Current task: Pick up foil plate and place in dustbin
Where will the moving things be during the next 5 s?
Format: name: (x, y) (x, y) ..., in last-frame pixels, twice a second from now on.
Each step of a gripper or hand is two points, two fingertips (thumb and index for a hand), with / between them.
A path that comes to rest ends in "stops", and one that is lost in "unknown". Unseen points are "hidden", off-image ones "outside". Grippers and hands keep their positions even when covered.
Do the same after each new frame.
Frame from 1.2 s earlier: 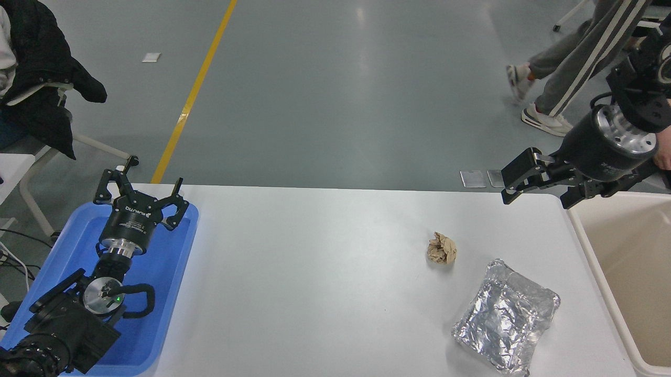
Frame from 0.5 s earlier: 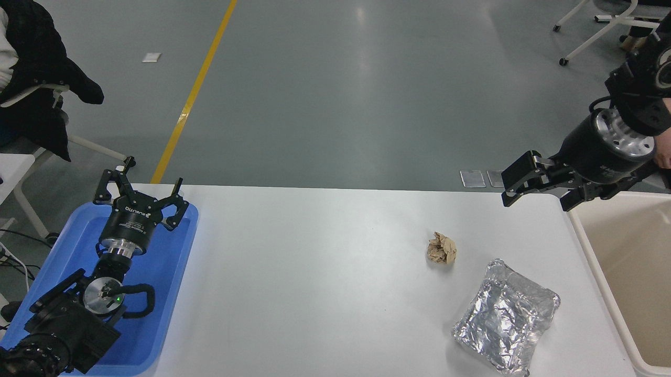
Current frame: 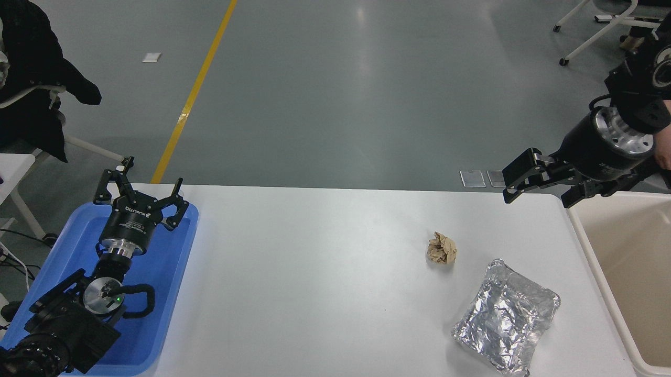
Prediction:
foil plate: (506, 316) (506, 316) (506, 316) (506, 316) (506, 316) (506, 316) (506, 316) (506, 316) (510, 317) (531, 298) (562, 238)
human hand: outside (656, 174)/(667, 181) (647, 185)/(661, 190) outside outside outside outside outside (658, 178)/(666, 184) (658, 173)/(667, 182) outside
robot's right gripper: (513, 197)/(567, 201) (519, 190)/(573, 196) (529, 183)/(583, 191) (559, 195)/(616, 208) (603, 251)/(664, 269) (572, 307)/(625, 330) (541, 332)/(587, 359) (528, 339)/(554, 356) (541, 343)/(541, 343) (561, 313)/(561, 313) (592, 244)/(592, 244)

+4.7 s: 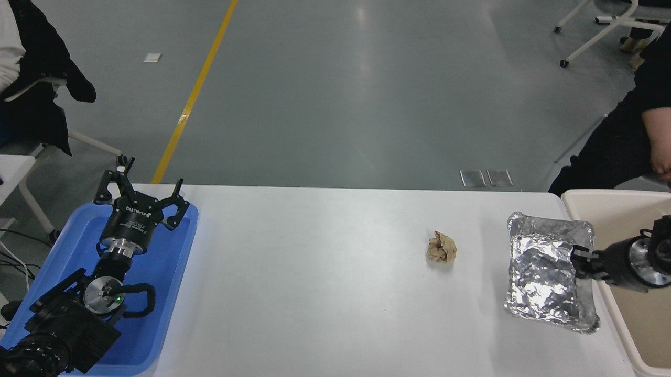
foil plate: (550, 271) (571, 211) (593, 165) (597, 163) (626, 157) (669, 176) (669, 233) (667, 264) (658, 299) hidden hidden
robot's right gripper: (579, 283)/(579, 283) (603, 213)/(603, 213) (629, 165)/(629, 165) (634, 162)/(634, 162) (670, 160)/(670, 160) outside outside outside outside outside (584, 125)/(632, 141)

